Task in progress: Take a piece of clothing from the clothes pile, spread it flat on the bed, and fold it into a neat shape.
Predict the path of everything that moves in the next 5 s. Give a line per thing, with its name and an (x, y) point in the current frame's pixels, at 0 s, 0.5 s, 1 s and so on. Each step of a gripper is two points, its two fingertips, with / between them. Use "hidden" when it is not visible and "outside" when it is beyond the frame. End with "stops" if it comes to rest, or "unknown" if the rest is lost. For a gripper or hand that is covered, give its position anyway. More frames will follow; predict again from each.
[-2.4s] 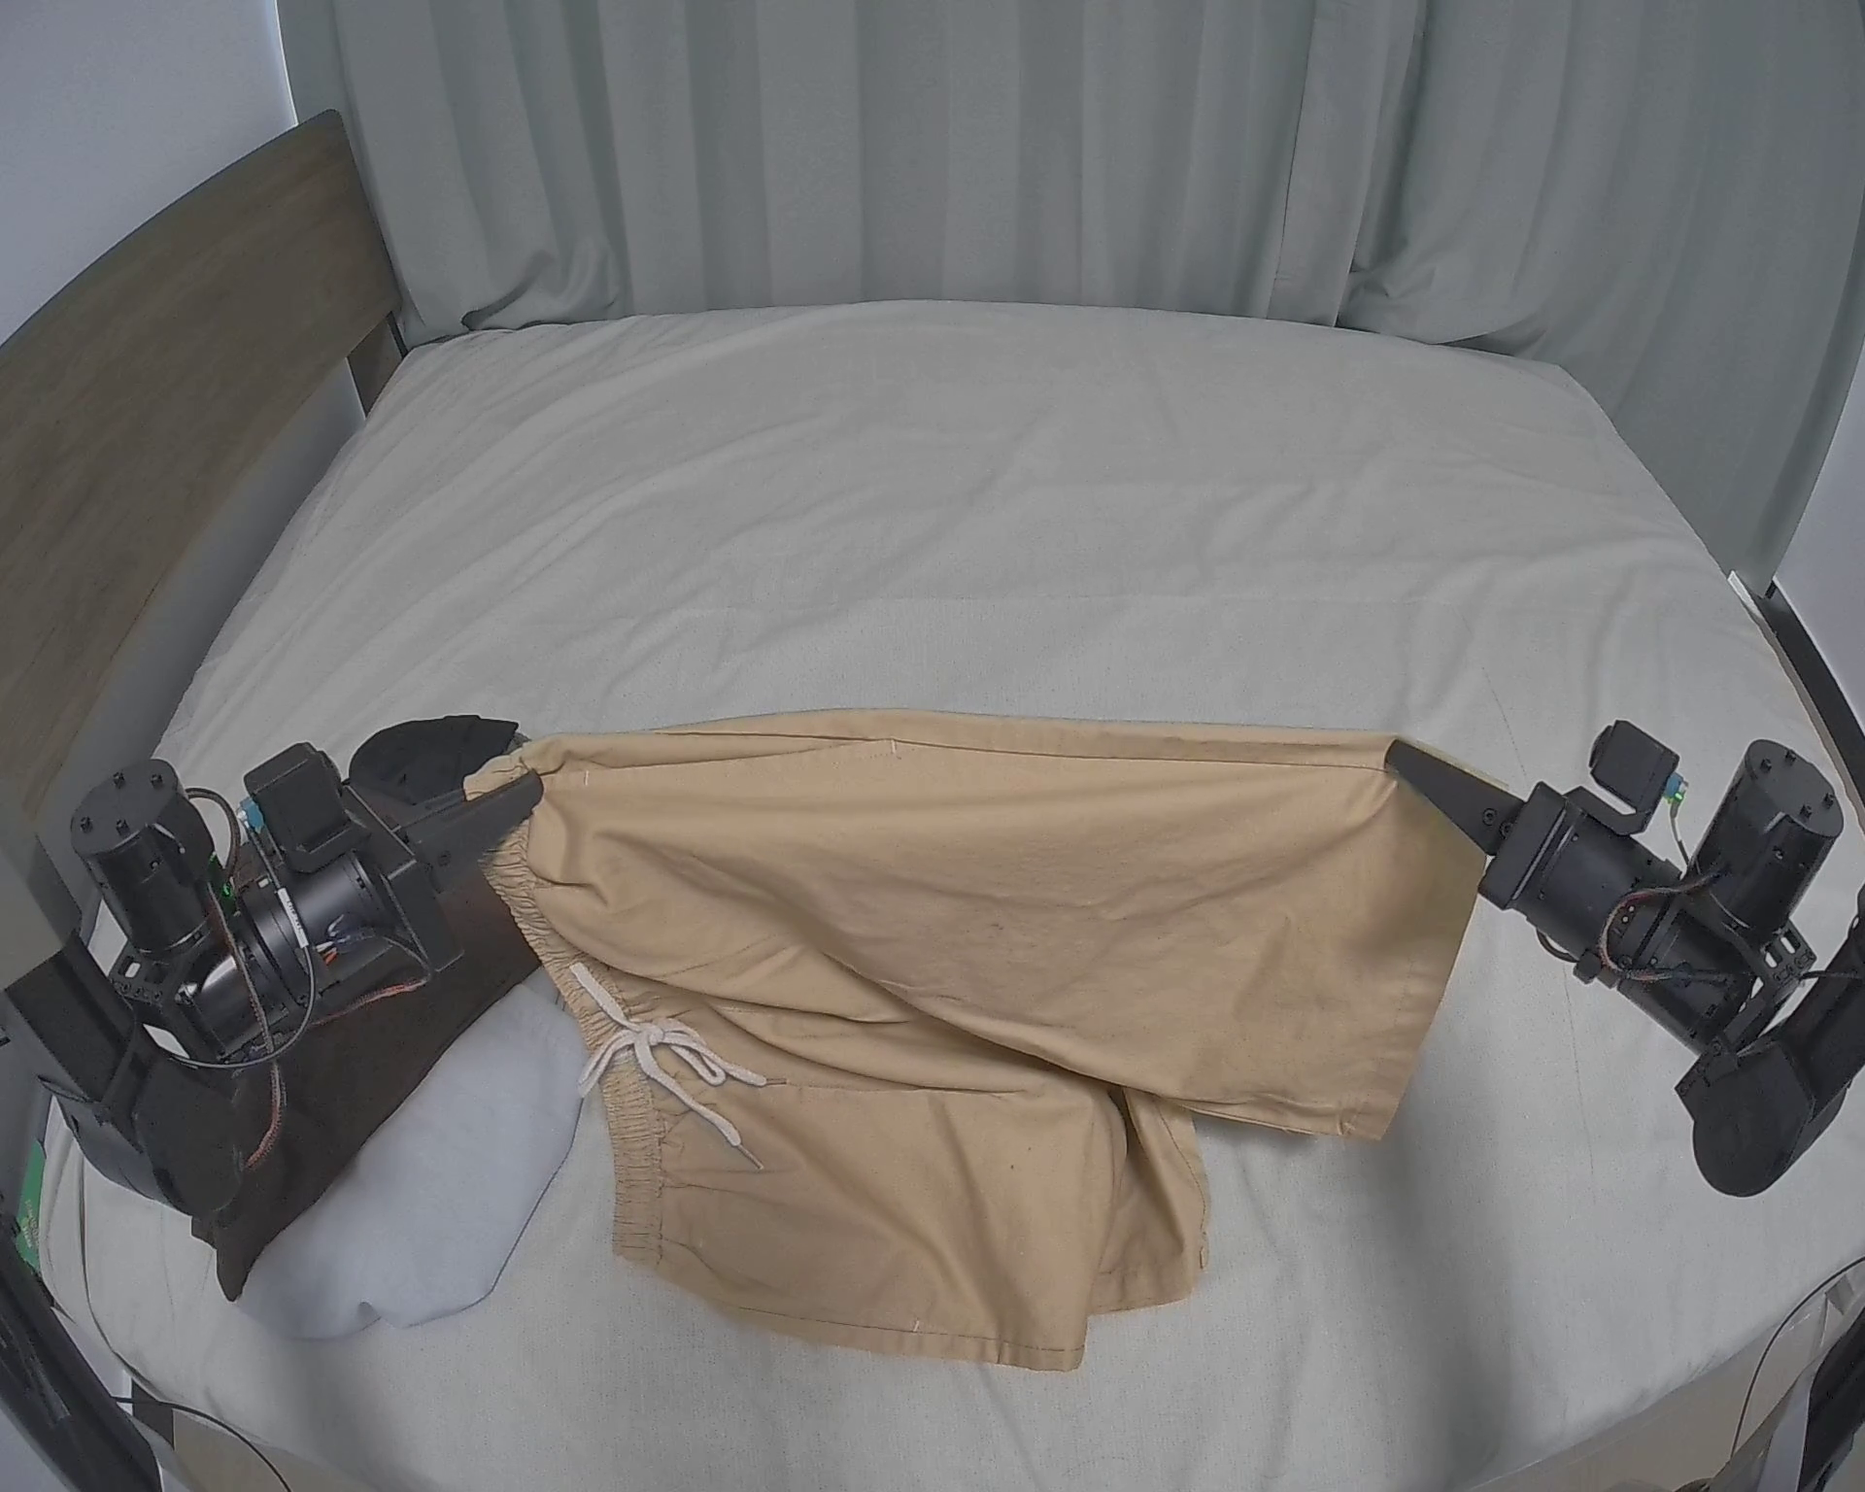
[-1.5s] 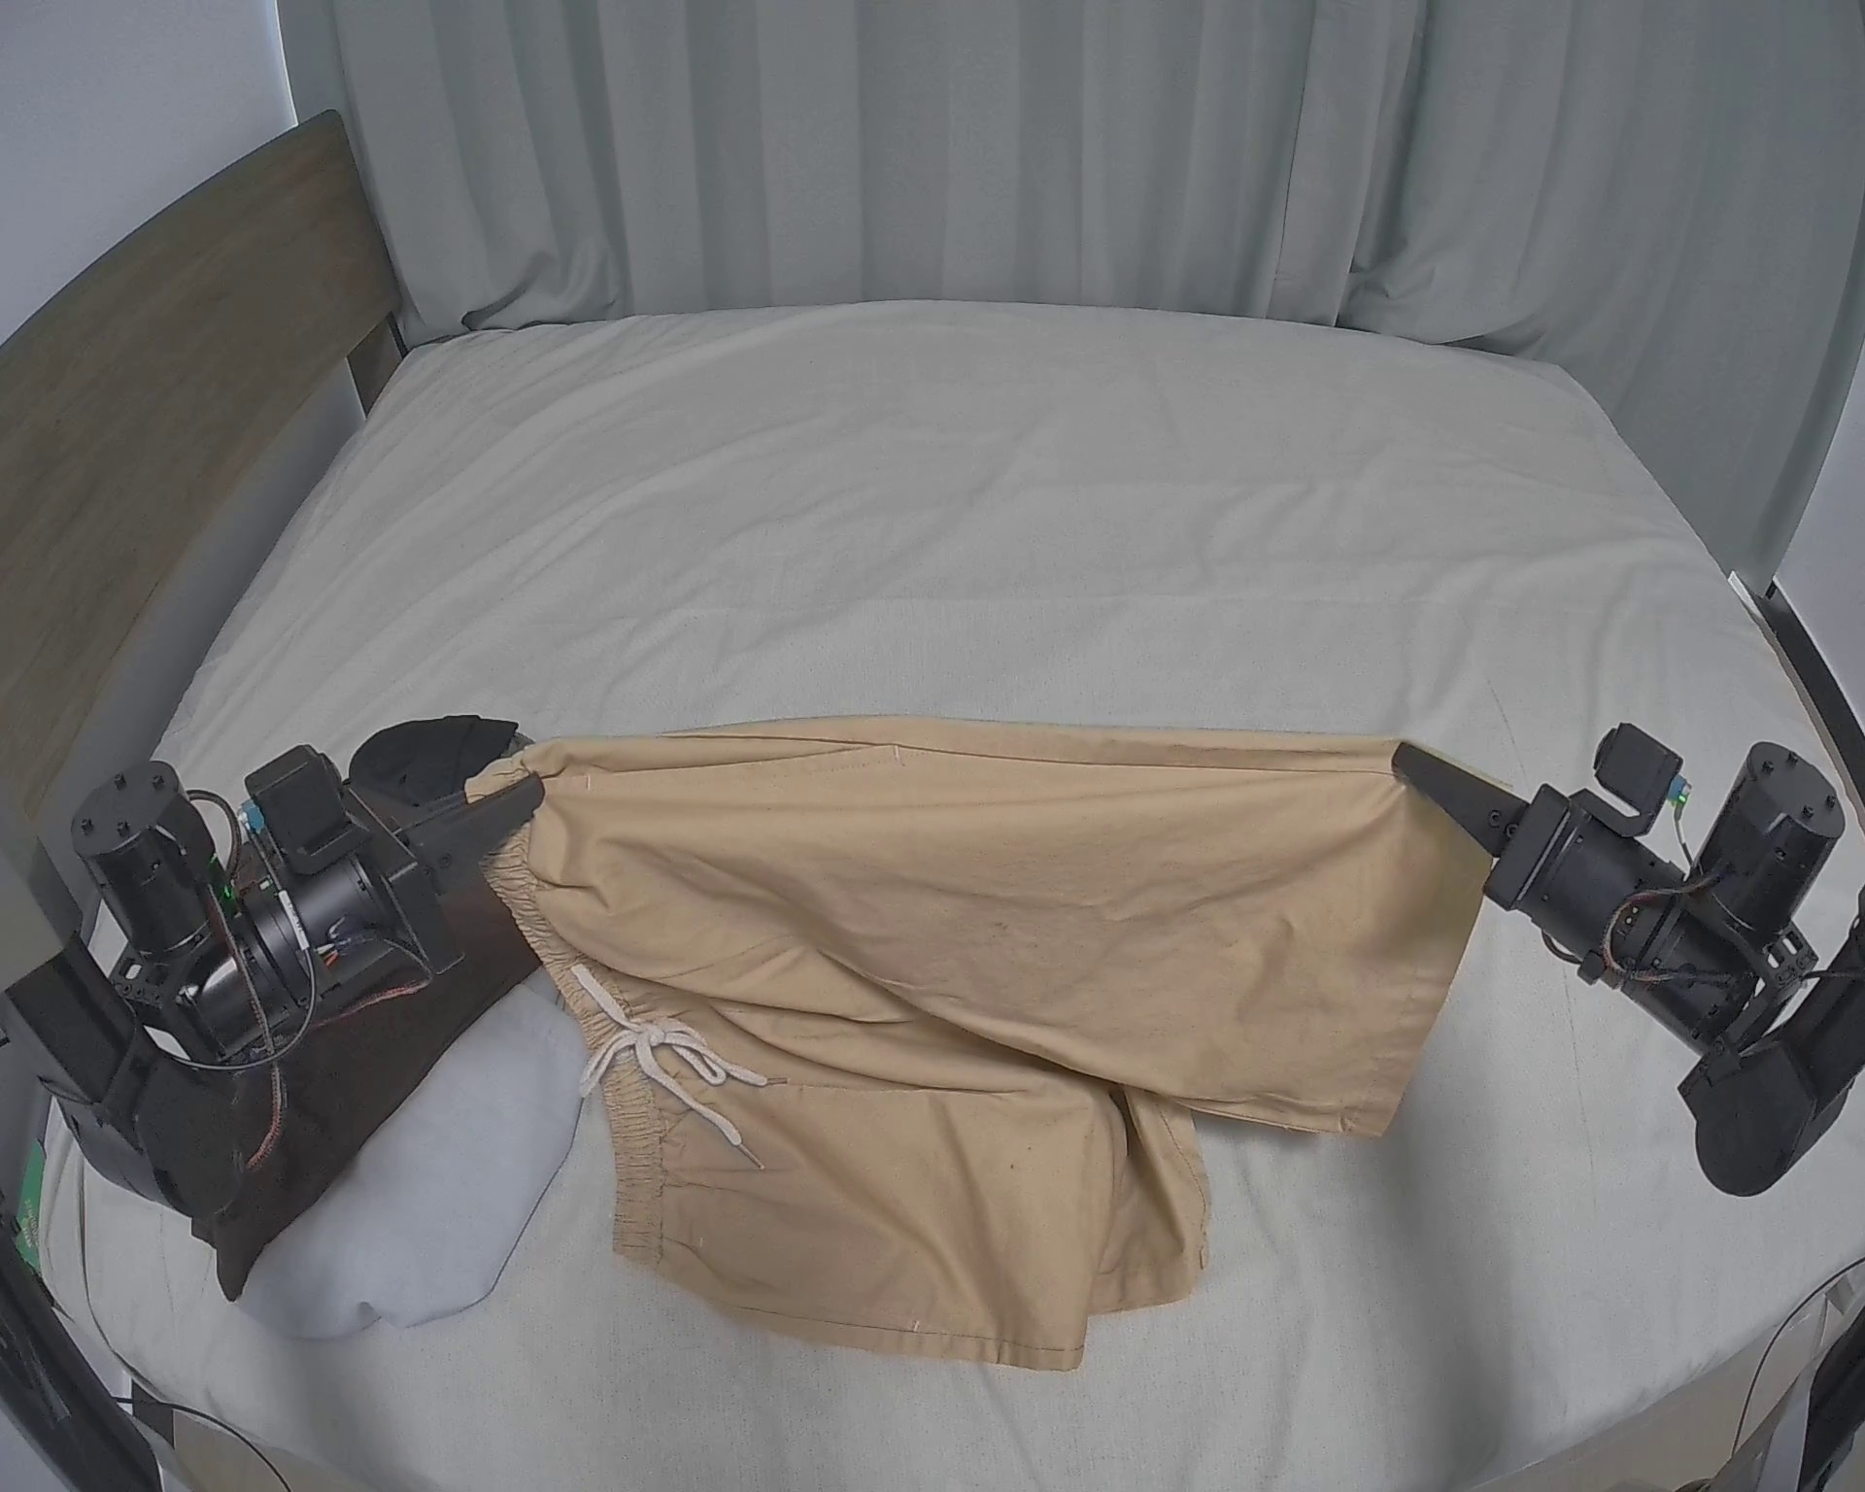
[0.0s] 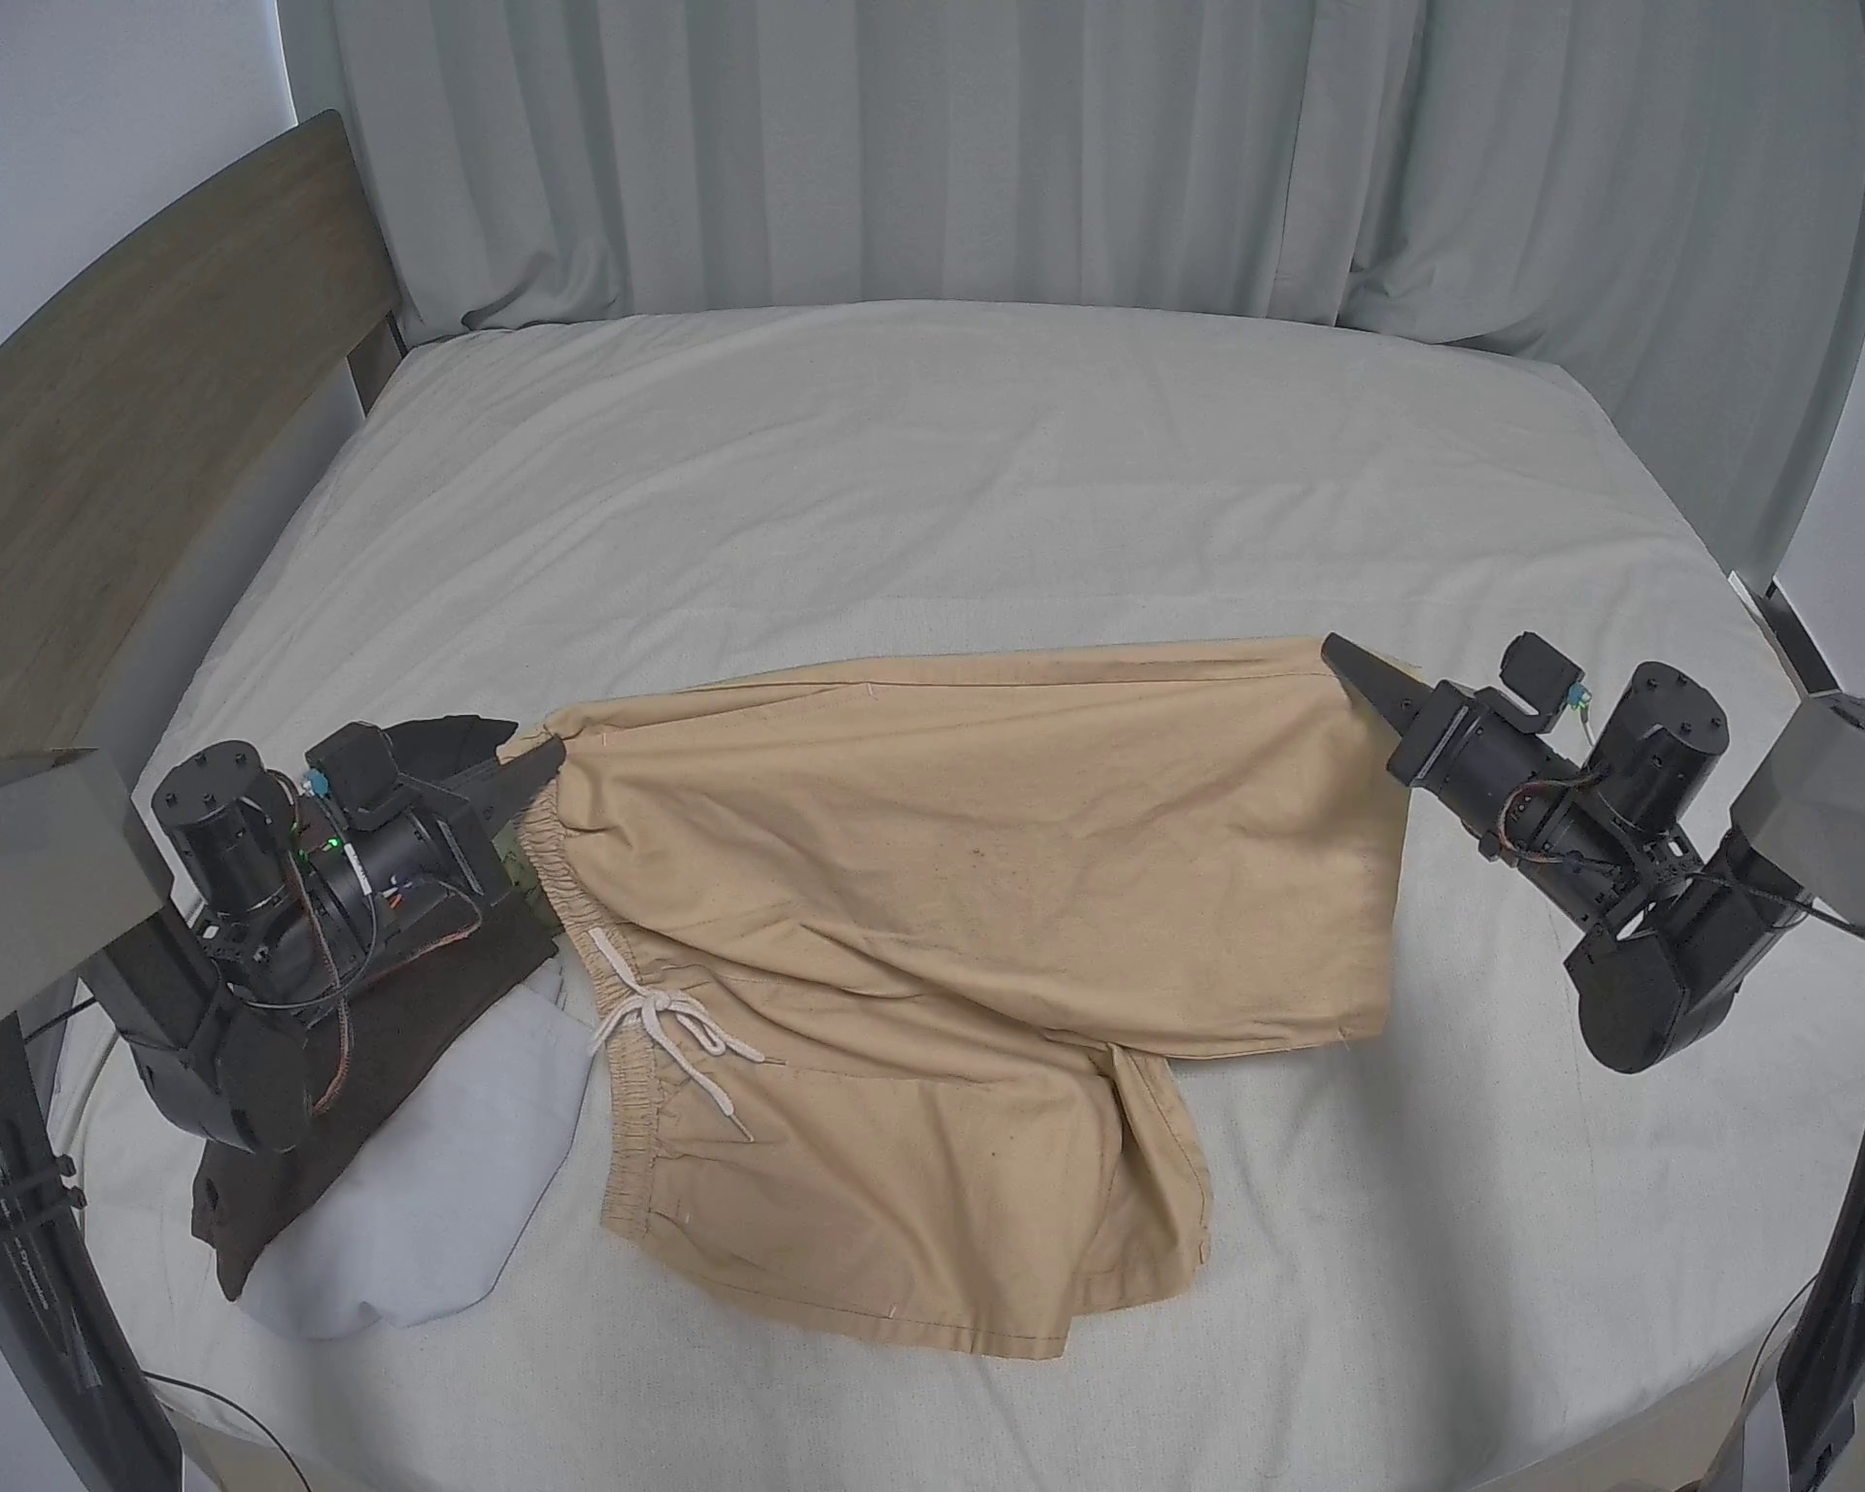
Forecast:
tan drawstring shorts: (956, 941) (951, 936) (946, 932) (941, 927) (938, 932) (935, 956) (932, 979) (930, 1002) stops
robot's left gripper: (549, 749)/(555, 750) (571, 719)/(577, 719) (587, 708)/(593, 707) (600, 708)/(605, 707) (607, 716)/(613, 715) (593, 742)/(671, 715) (592, 772)/(673, 744) (549, 852)/(620, 854) (498, 834)/(571, 887) (496, 851)/(577, 946) (505, 874)/(586, 975)
robot's right gripper: (1338, 637)/(1341, 638) (1317, 620)/(1320, 621) (1295, 605)/(1298, 606) (1282, 602)/(1285, 603) (1273, 613)/(1276, 614) (1246, 599)/(1311, 612) (1245, 695)/(1313, 707) (1271, 832)/(1348, 826) (1299, 893)/(1373, 875) (1260, 1035)/(1339, 993) (1225, 1125)/(1307, 1083)

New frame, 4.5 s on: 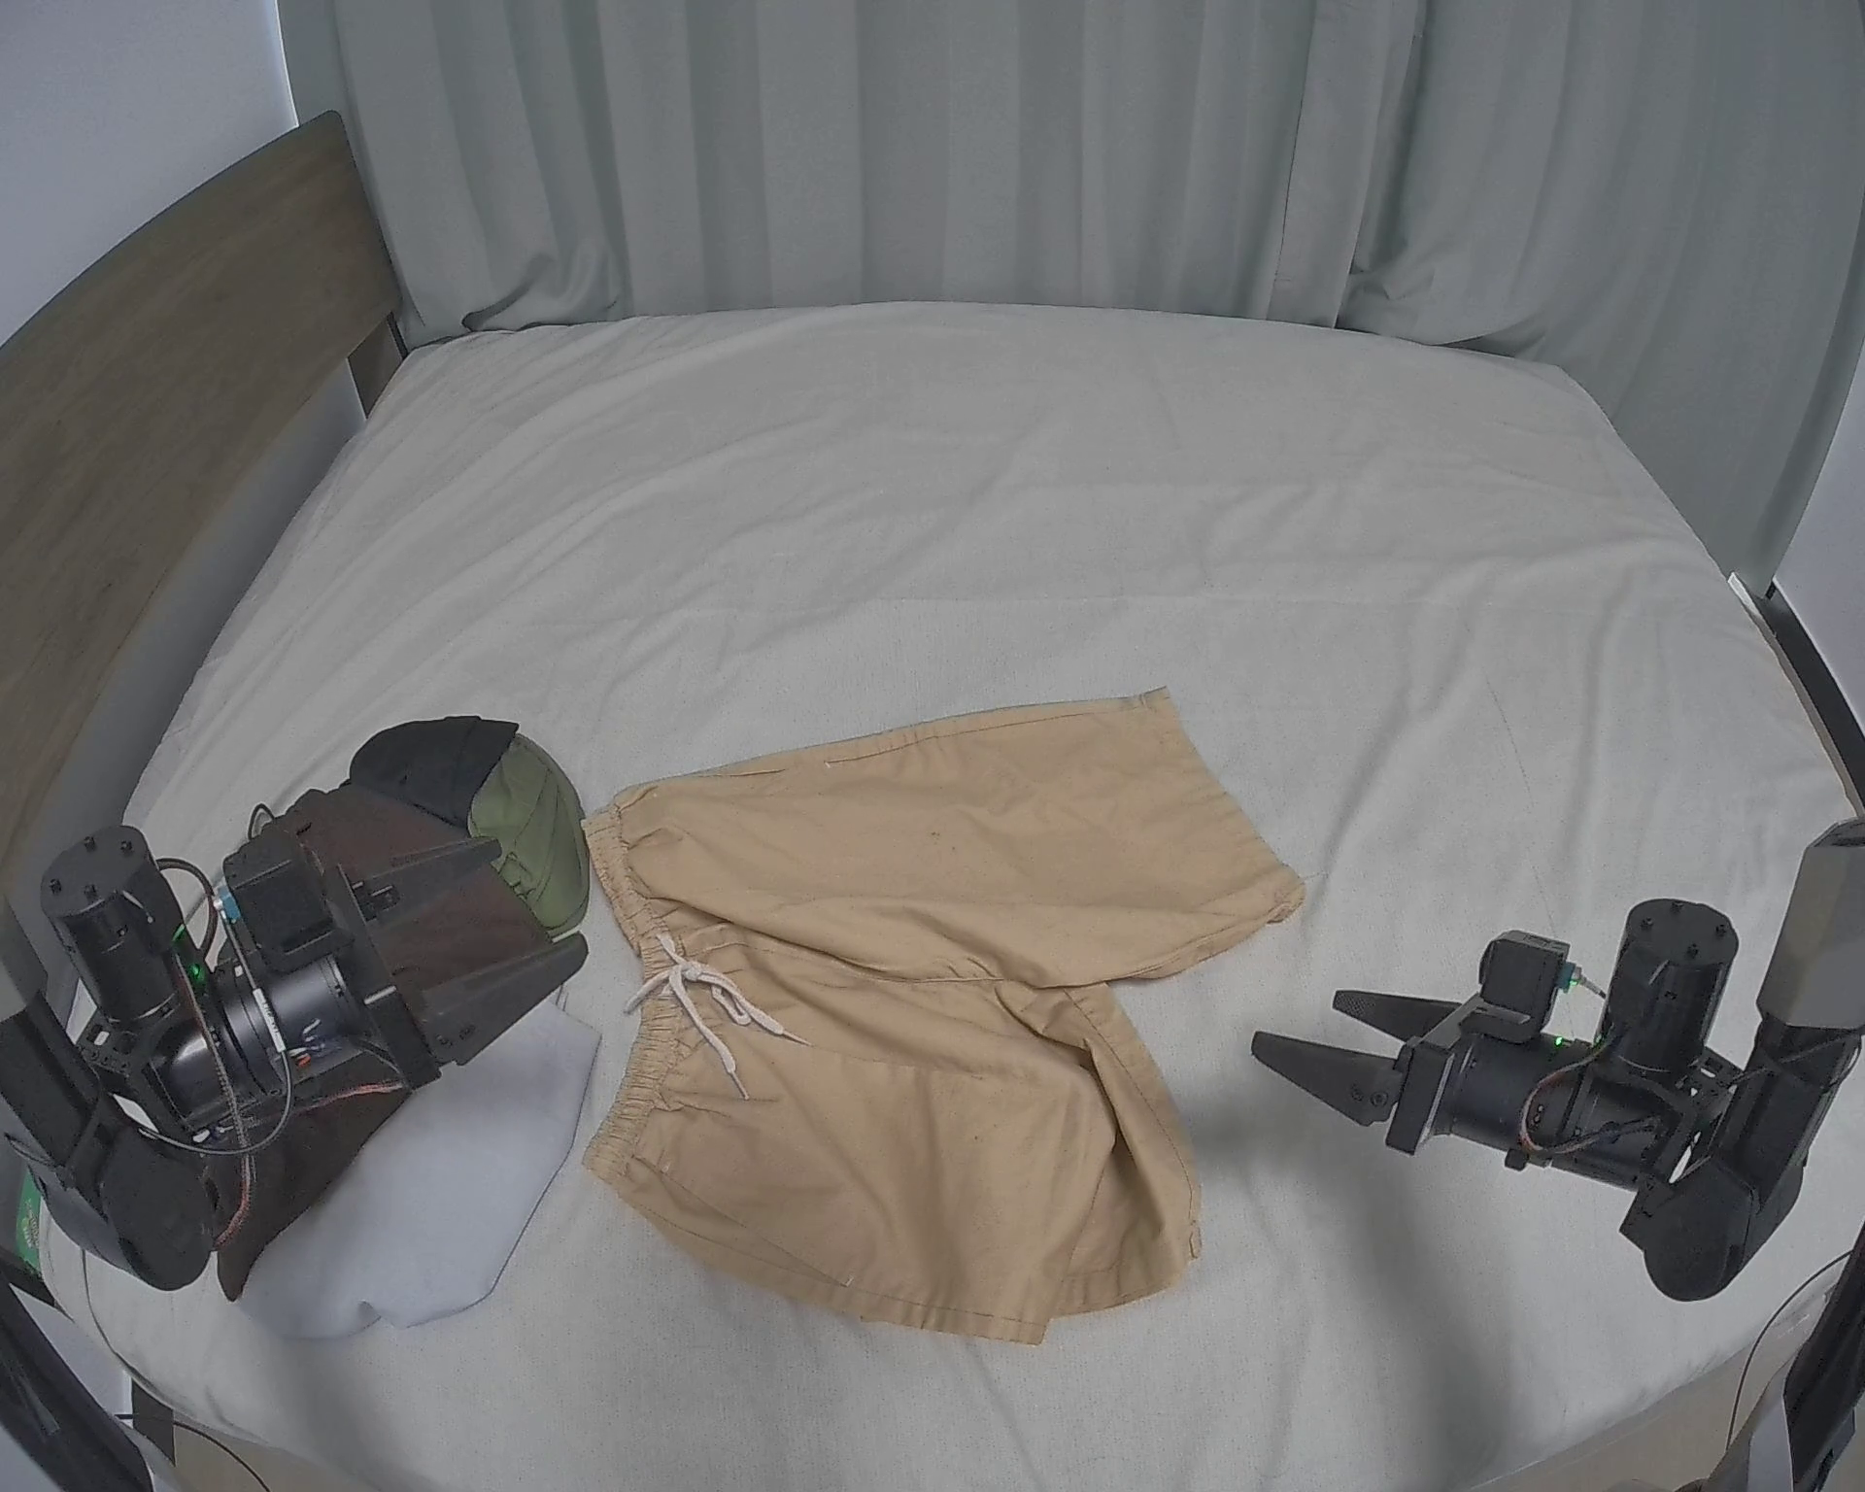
robot's left gripper: (496, 851)/(577, 946) (505, 874)/(586, 975) (512, 890)/(596, 995) stops
robot's right gripper: (1260, 1035)/(1339, 993) (1225, 1125)/(1307, 1083) (1193, 1198)/(1275, 1162) (1150, 1226)/(1230, 1207) (1121, 1244)/(1202, 1231) (1115, 1243)/(1194, 1233) (1130, 1231)/(1202, 1218) (1163, 1225)/(1179, 1222) (1189, 1219)/(1193, 1218) (1152, 1238)/(1227, 1226) (1140, 1234)/(1208, 1226)

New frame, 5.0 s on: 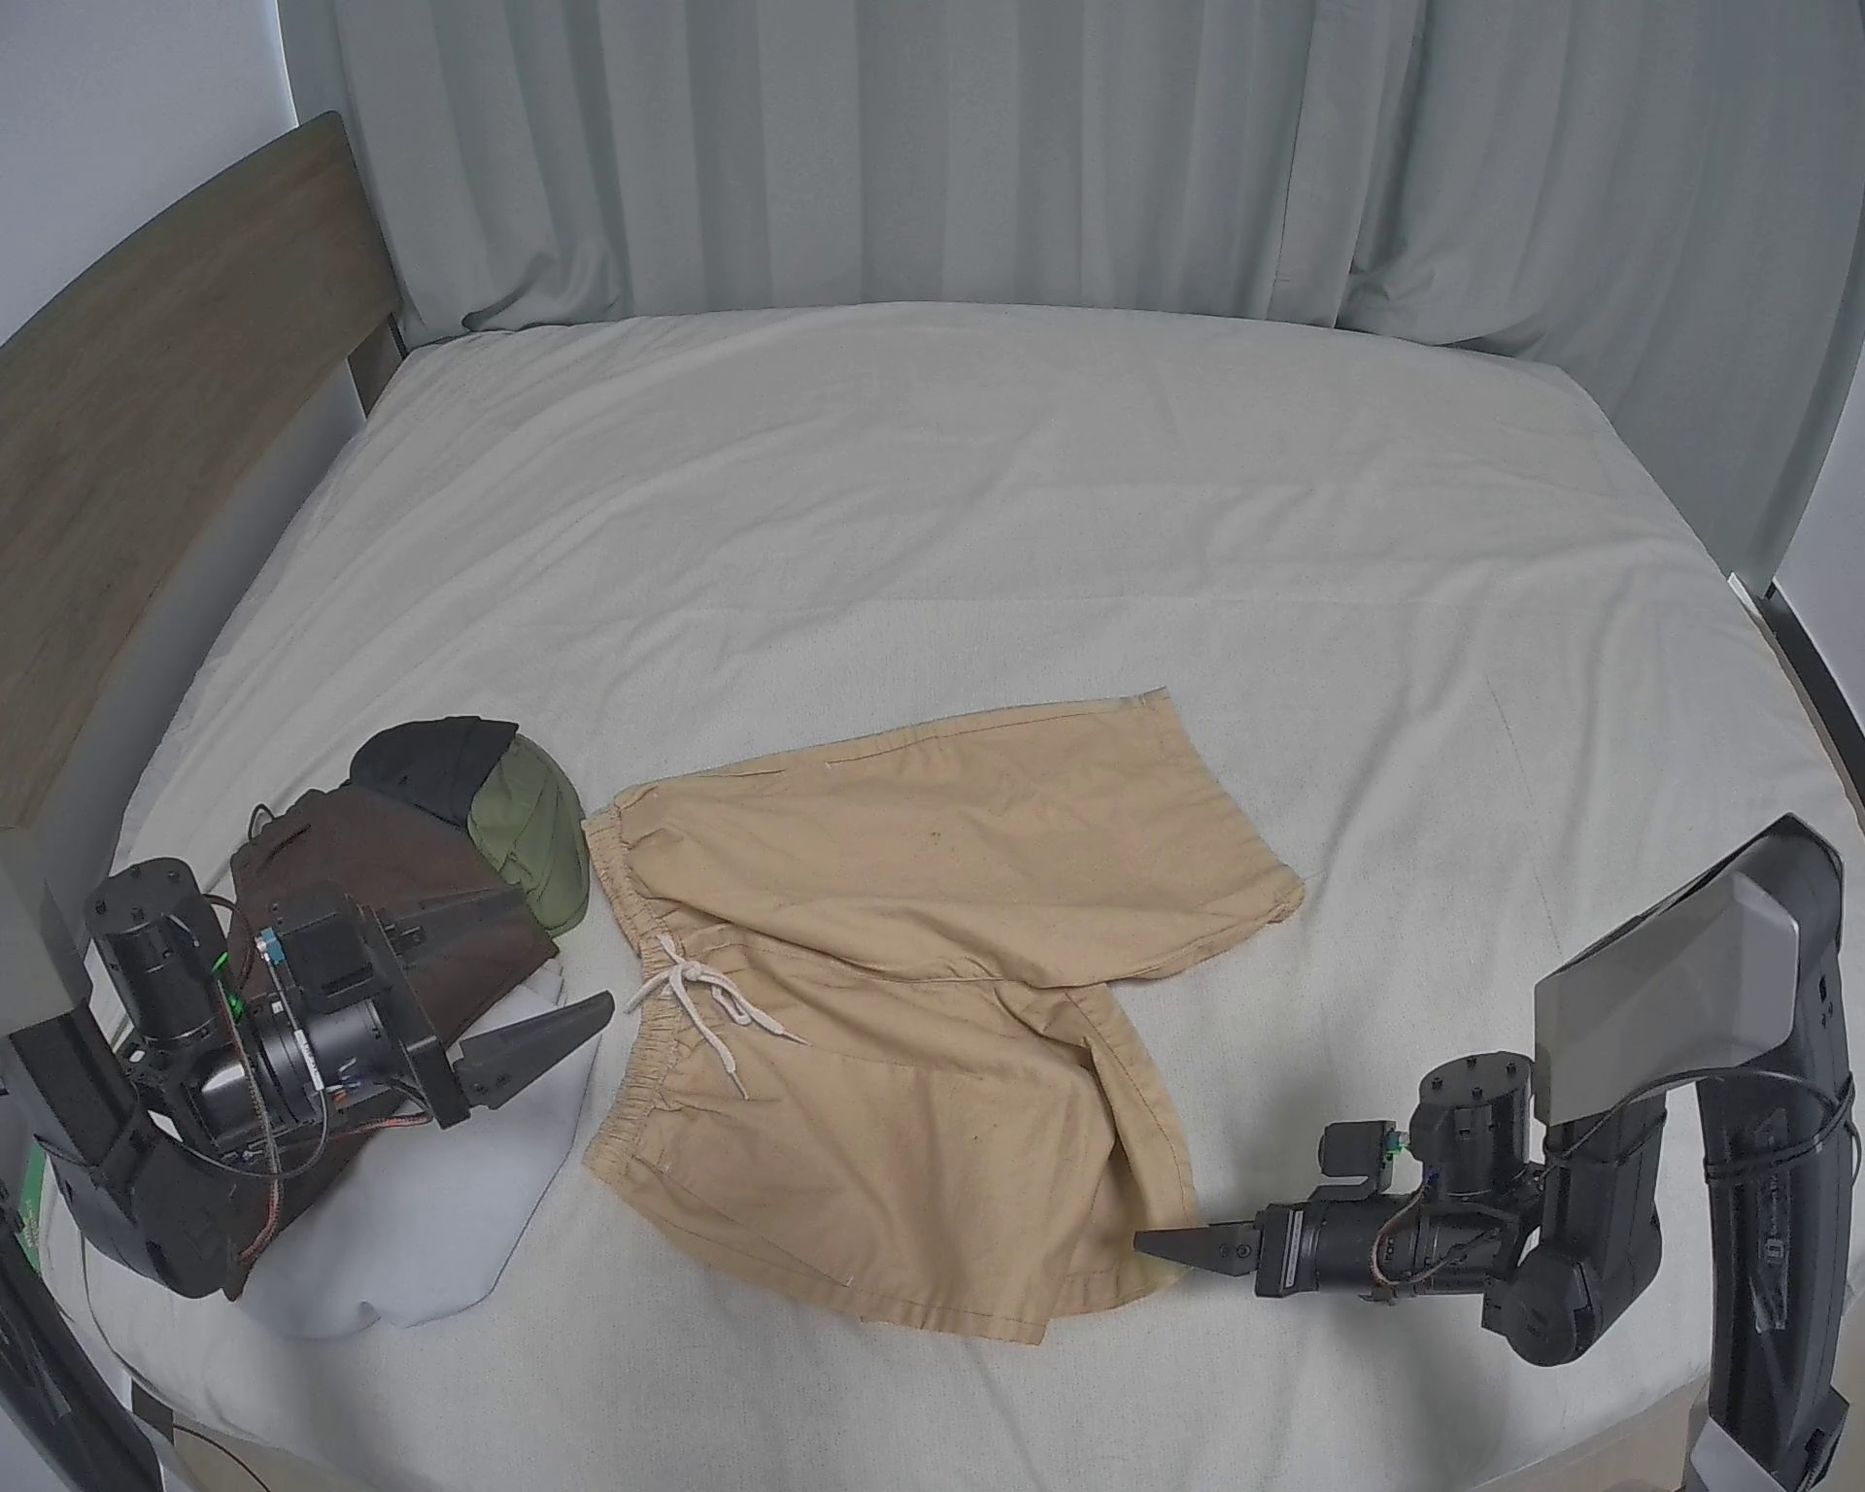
robot's left gripper: (521, 899)/(605, 1003) (520, 897)/(604, 1002) (518, 895)/(602, 999) (519, 898)/(603, 1002) (521, 899)/(604, 1003) (524, 903)/(608, 1007) (524, 904)/(608, 1007) (524, 907)/(608, 1010) (528, 930)/(611, 1035) (514, 1027)/(584, 1102) (526, 1104)/(588, 1151)
robot's right gripper: (1140, 1234)/(1208, 1226) (1191, 1221)/(1195, 1220) (1244, 1160)/(1249, 1159) (1269, 1104)/(1274, 1102) (1275, 1027)/(1280, 1025) (1283, 993)/(1288, 991) (1273, 986)/(1308, 973) (1265, 992)/(1350, 956) (1275, 1099)/(1353, 1040) stops

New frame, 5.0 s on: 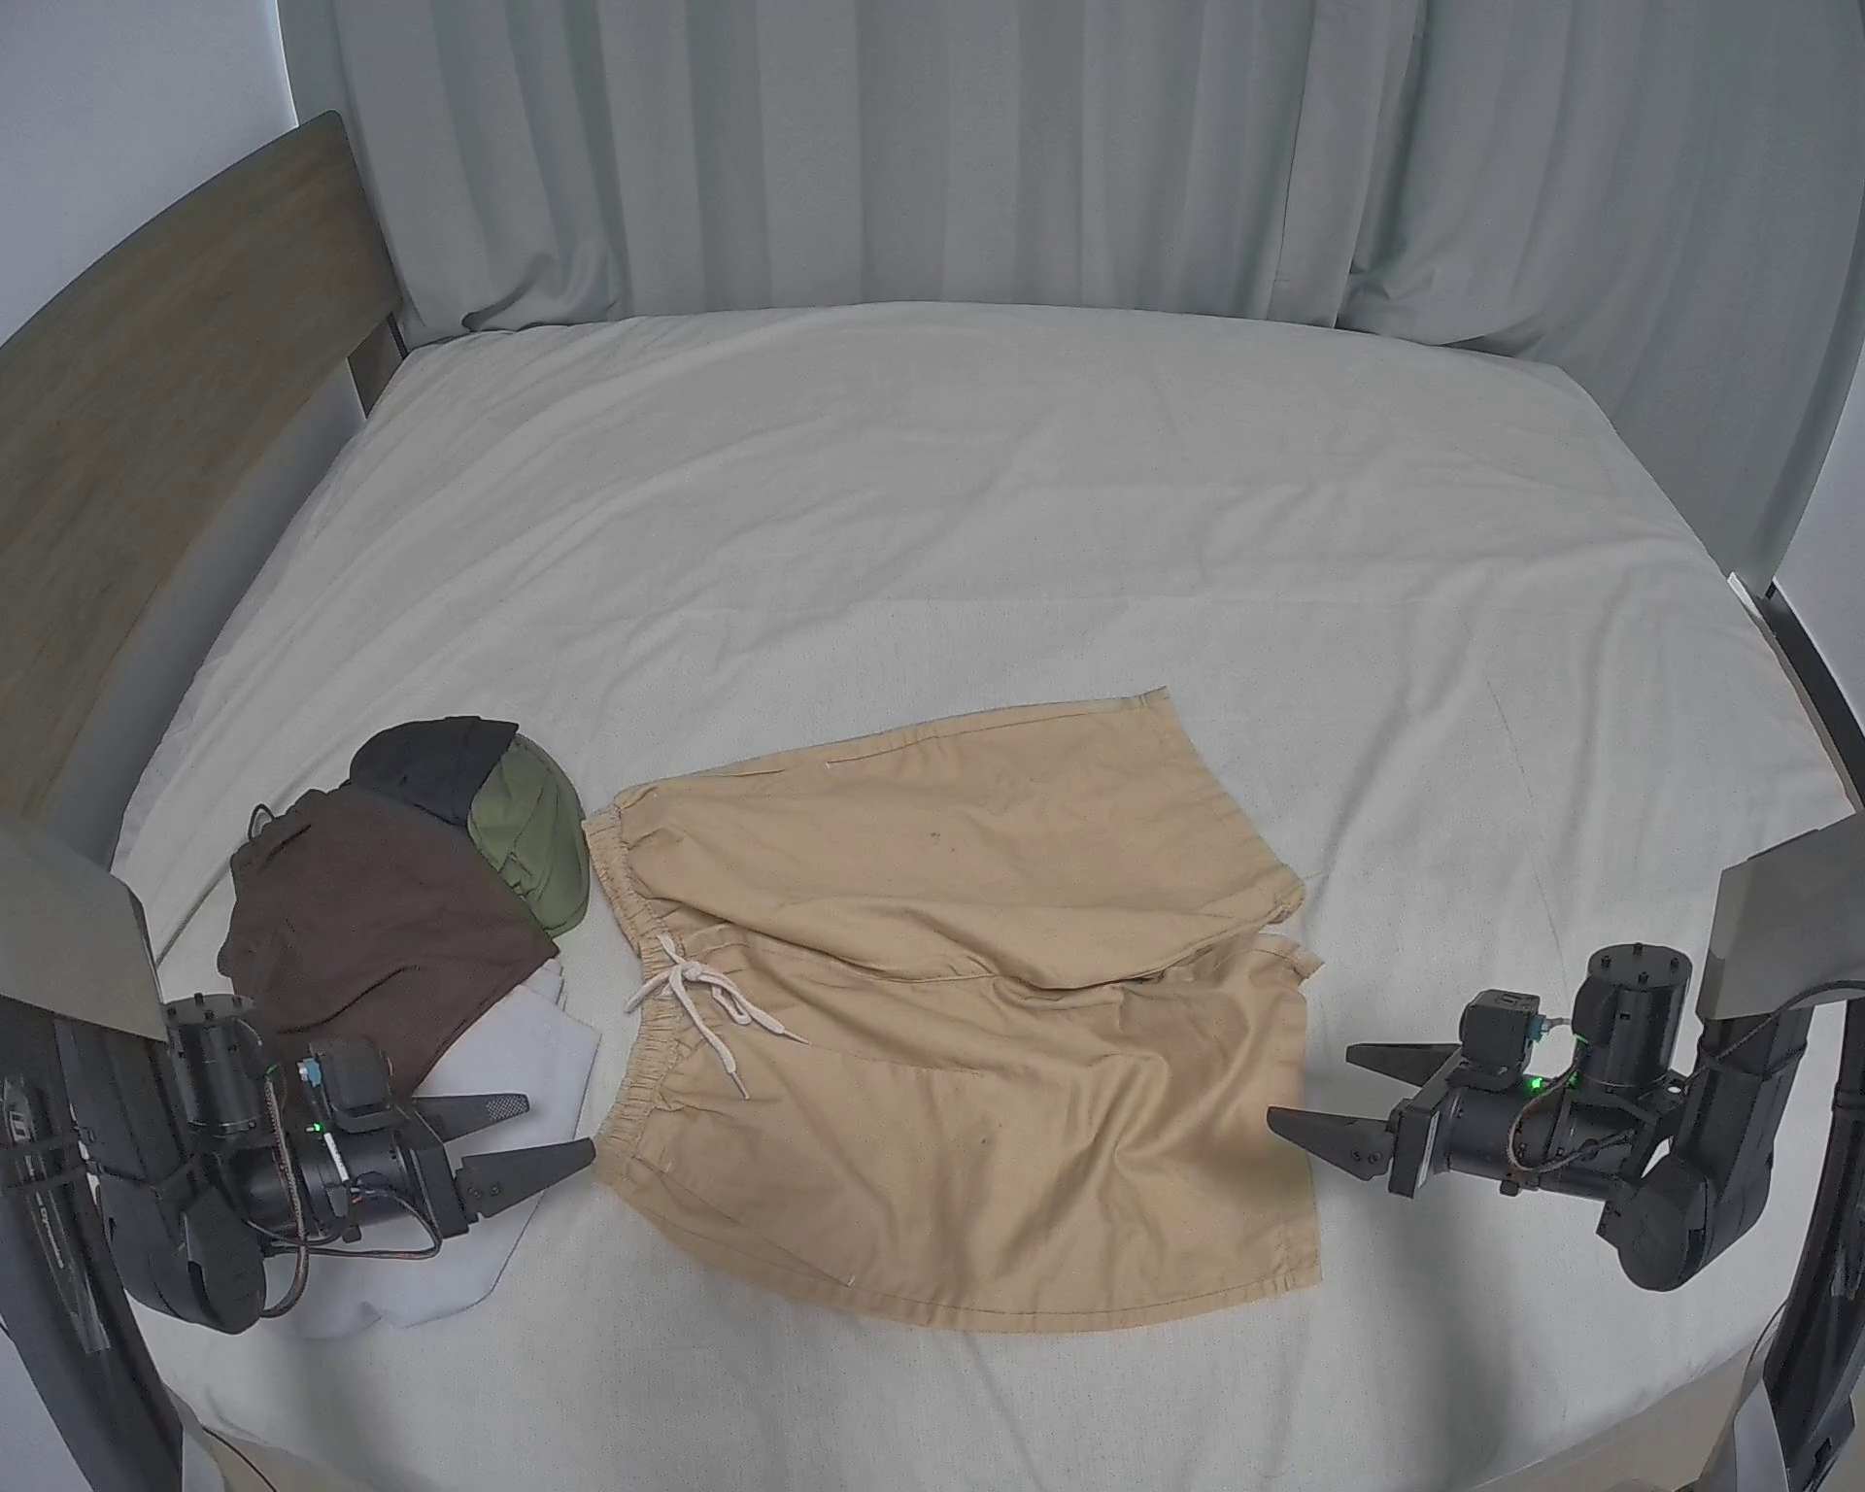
robot's left gripper: (526, 1104)/(588, 1151) (537, 1134)/(602, 1166) (560, 1147)/(625, 1147) (585, 1160)/(656, 1157) (602, 1157)/(669, 1146) (638, 1155)/(644, 1154) (642, 1160)/(648, 1159) (640, 1165)/(646, 1164) (639, 1170)/(645, 1170) stops
robot's right gripper: (1273, 1108)/(1351, 1049) (1274, 1109)/(1351, 1050) (1274, 1110)/(1351, 1050) (1273, 1114)/(1351, 1053) (1273, 1115)/(1351, 1055) (1274, 1121)/(1352, 1061) (1278, 1194)/(1351, 1137) (1272, 1273)/(1343, 1216) (1249, 1292)/(1319, 1236) (1271, 1265)/(1283, 1257) (1293, 1263)/(1297, 1260)

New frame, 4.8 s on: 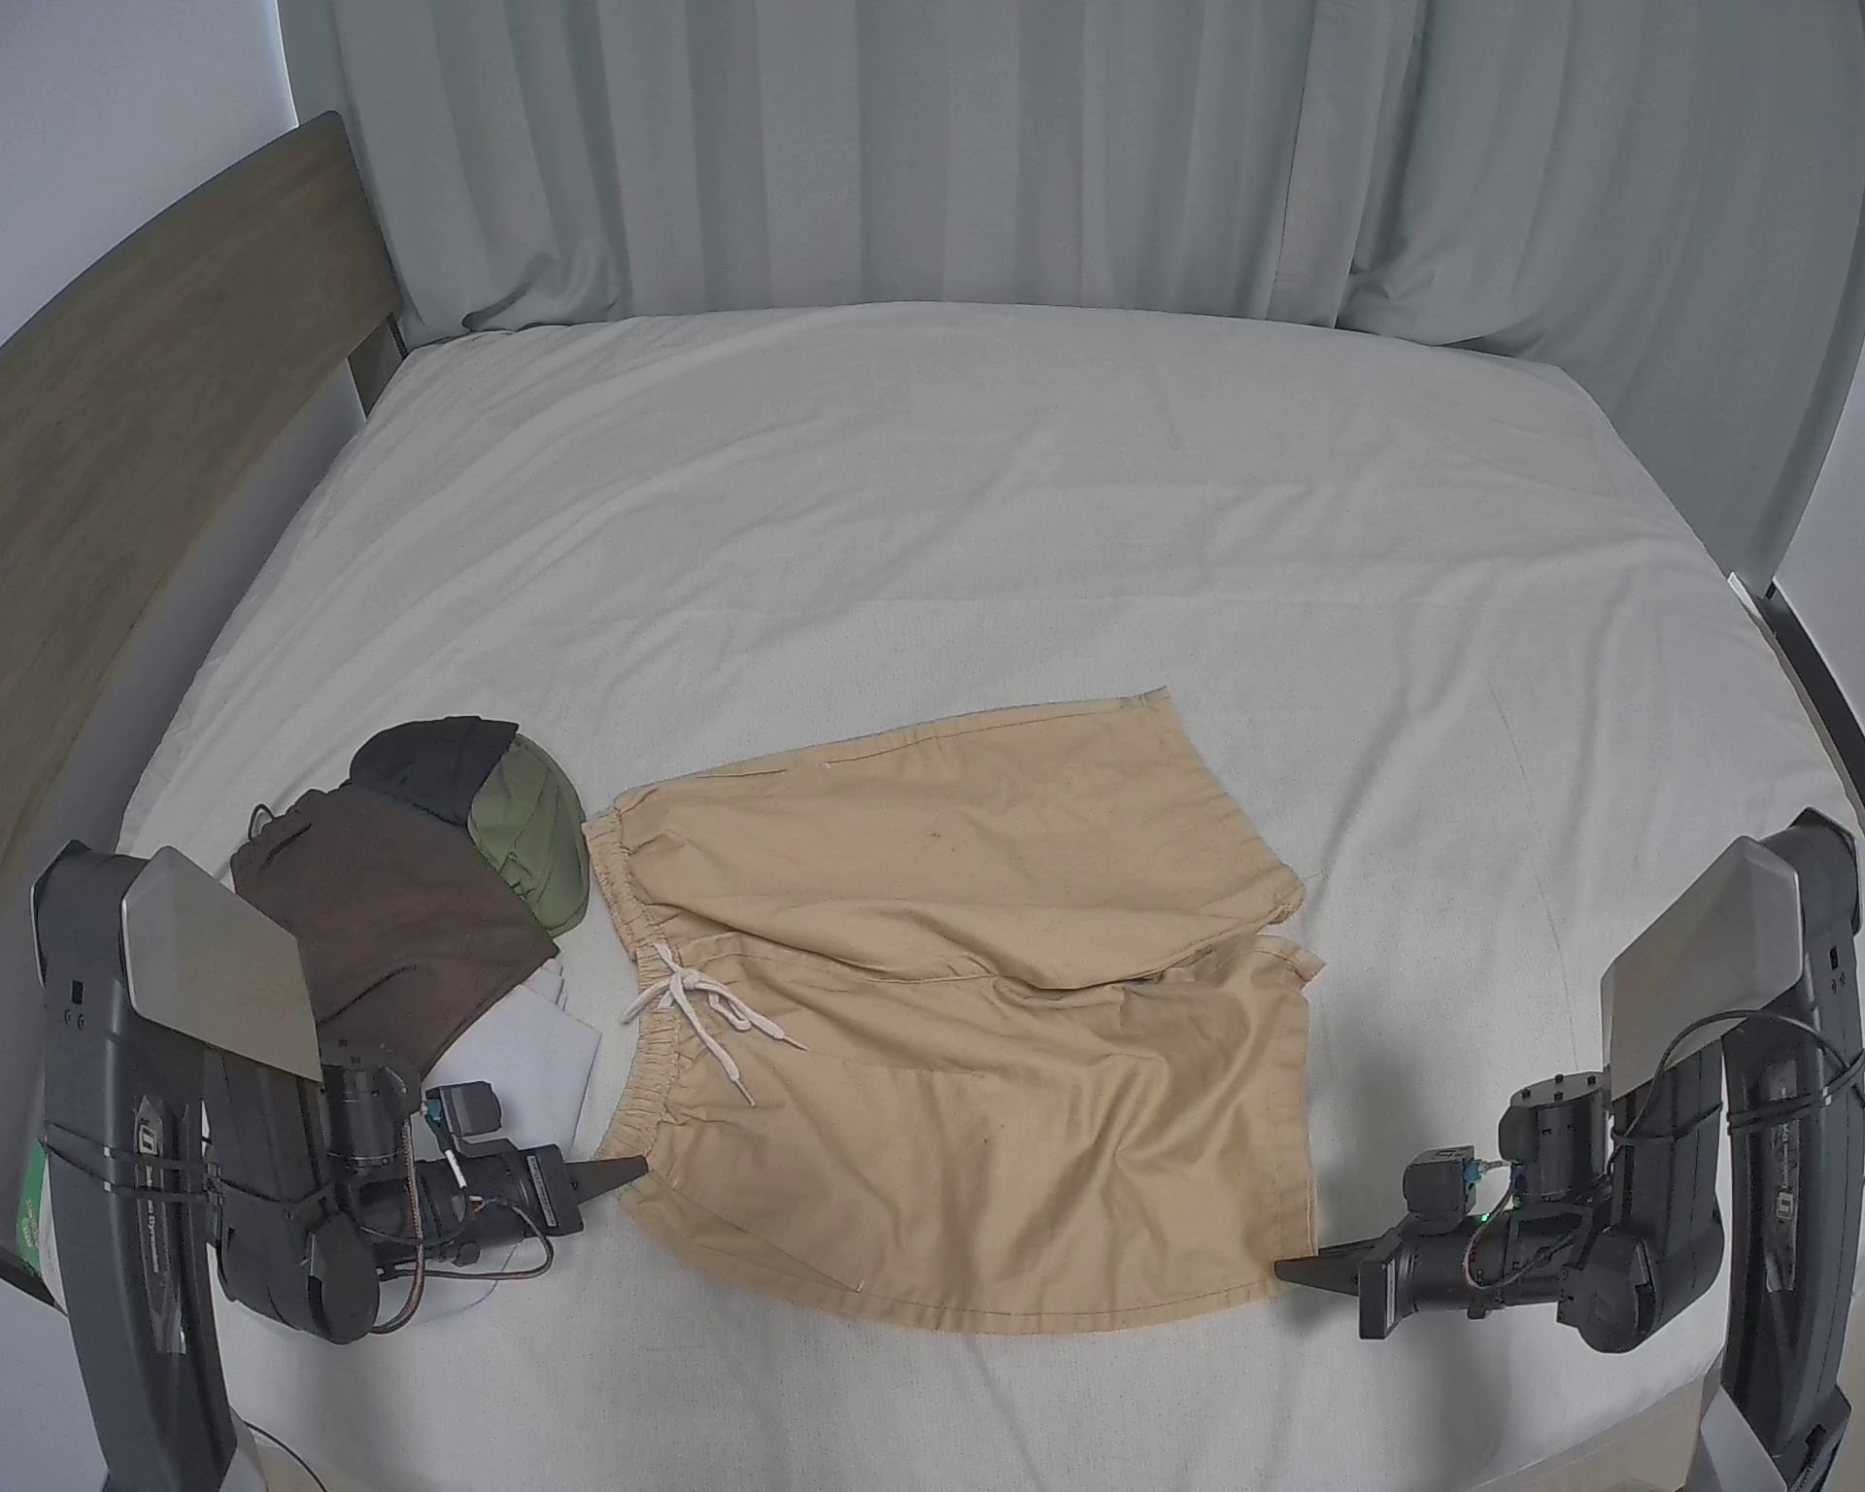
tan drawstring shorts: (968, 1014) (974, 1027) (979, 1039) (979, 1047) (979, 1065) (979, 1074) (977, 1067) (973, 1056) (965, 1038) (956, 1016) (951, 1000)
robot's left gripper: (640, 1170)/(646, 1169) (639, 1223)/(645, 1224) (633, 1237)/(639, 1238) (626, 1262)/(632, 1264) (621, 1311)/(628, 1314) (623, 1326)/(629, 1329) (631, 1301)/(637, 1304) (634, 1262)/(640, 1264) (630, 1223)/(636, 1224) (626, 1185)/(631, 1186) (621, 1151)/(626, 1151)
robot's right gripper: (1279, 1264)/(1282, 1261) (1309, 1279)/(1313, 1275) (1315, 1300)/(1319, 1296) (1315, 1297)/(1319, 1294) (1324, 1321)/(1328, 1318) (1331, 1330)/(1335, 1327) (1328, 1263)/(1332, 1259) (1326, 1243)/(1329, 1240) (1326, 1197)/(1329, 1194) (1334, 1124)/(1337, 1121) (1340, 1080)/(1343, 1078)

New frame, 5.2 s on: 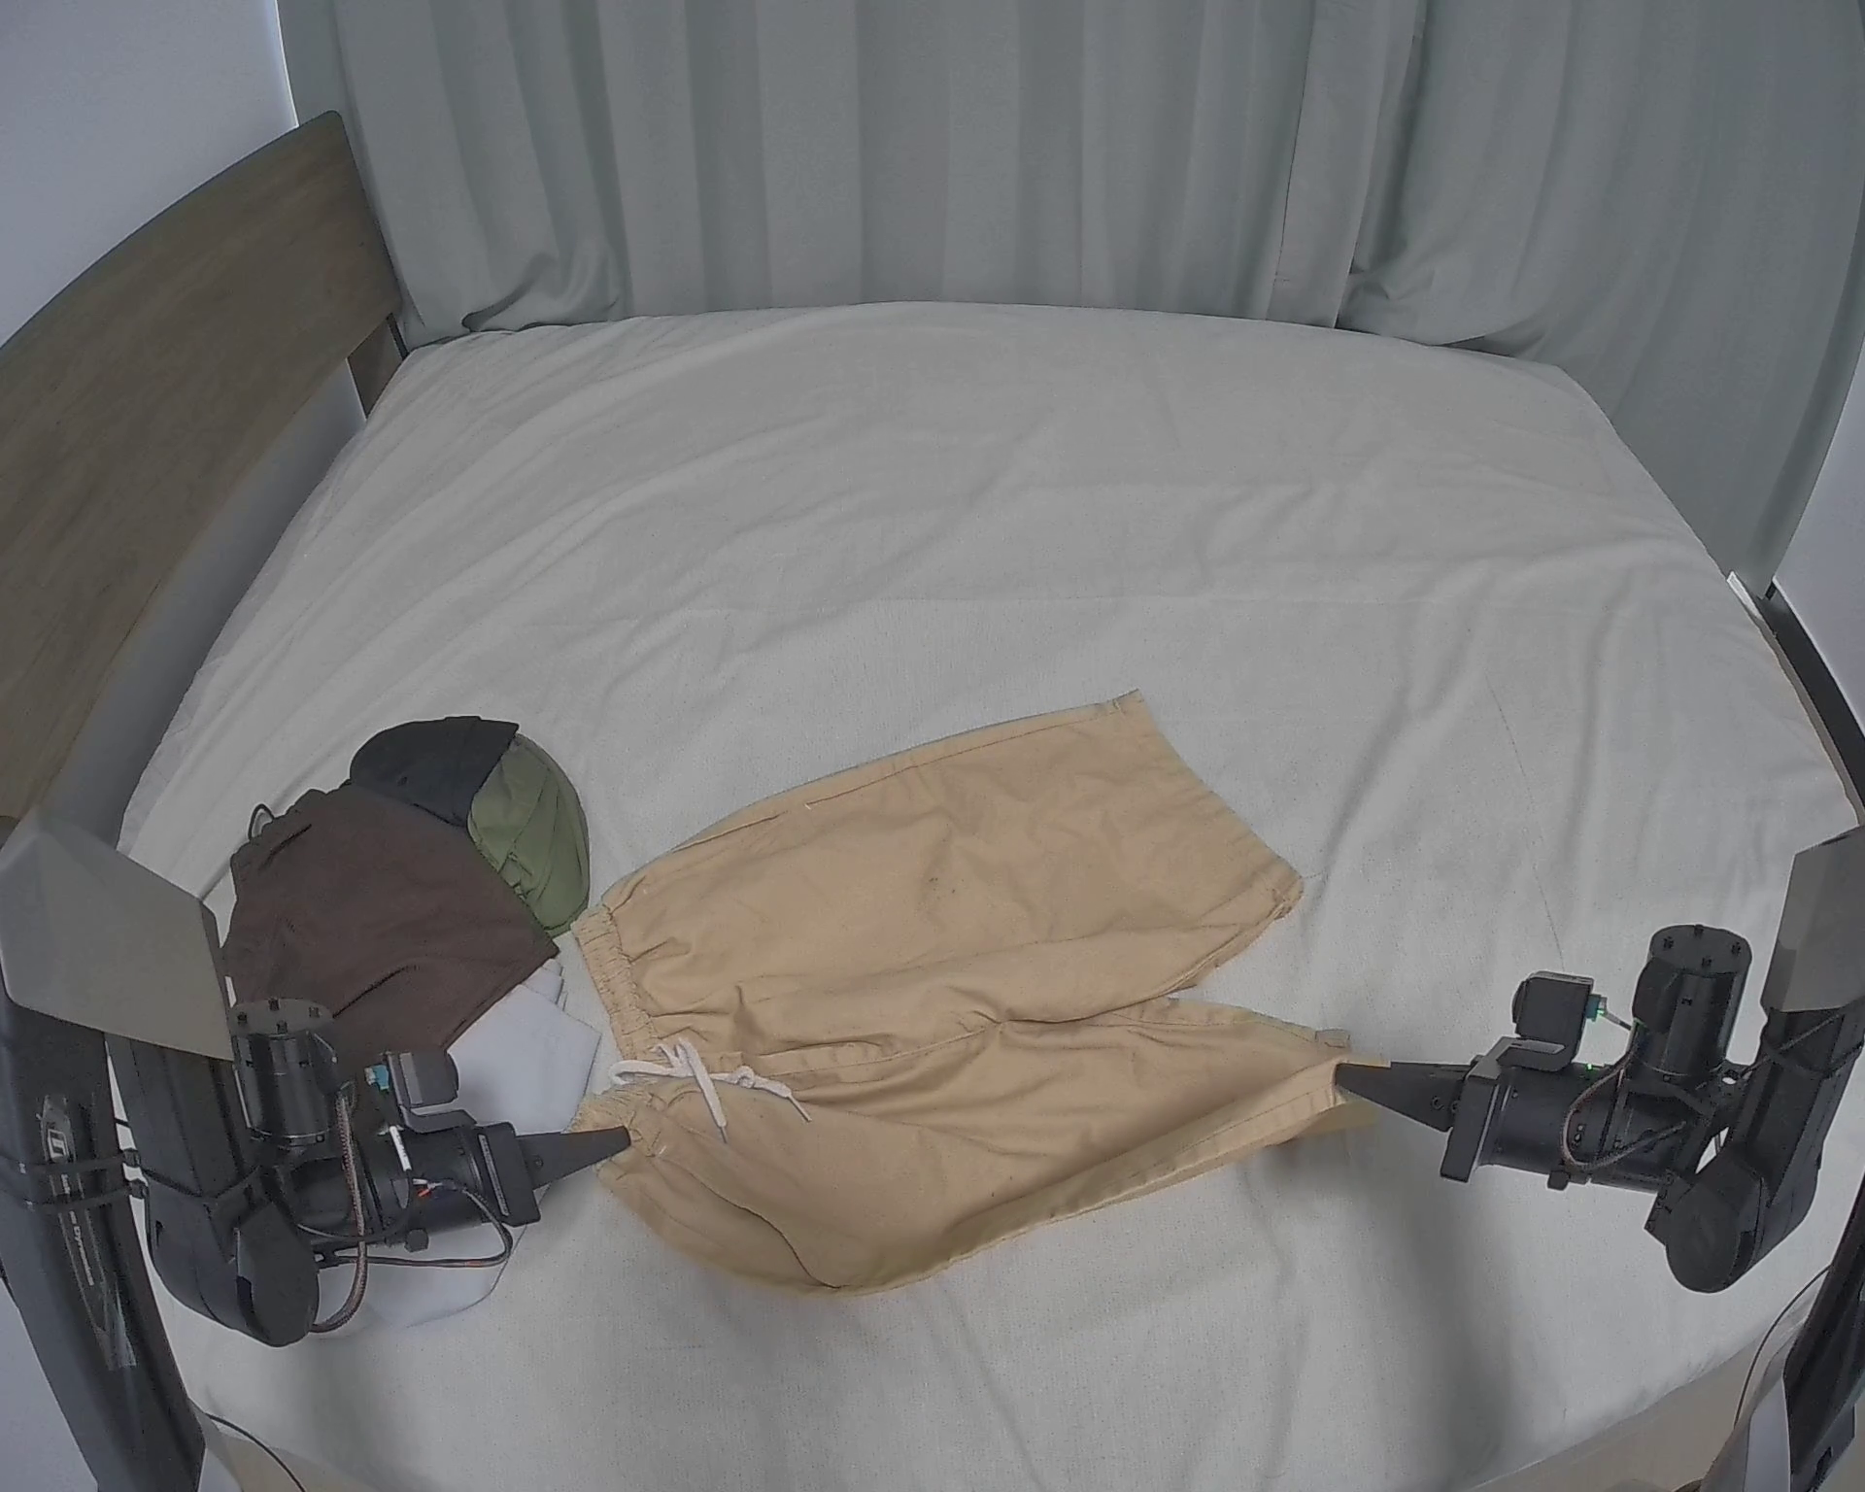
tan drawstring shorts: (950, 994) (950, 982) (953, 965) (956, 944) (959, 928) (963, 913) (957, 895) (948, 886) (944, 893) stops
robot's left gripper: (620, 1140)/(625, 1140) (614, 1109)/(619, 1109) (604, 1057)/(608, 1056) (592, 1023)/(596, 1021) (580, 987)/(585, 985) (571, 948)/(576, 945) (565, 927)/(570, 923) (560, 907)/(565, 902) (569, 918)/(574, 913) (579, 923)/(586, 917) (533, 915)/(591, 852)
robot's right gripper: (1341, 1068)/(1344, 1066) (1347, 1039)/(1350, 1038) (1360, 986)/(1362, 984) (1333, 917)/(1336, 915) (1327, 791)/(1330, 790) (1315, 753)/(1318, 752) (1283, 710)/(1286, 710) (1249, 671)/(1252, 671) (1221, 668)/(1224, 668) (1218, 673)/(1228, 674) (1176, 728)/(1244, 730)

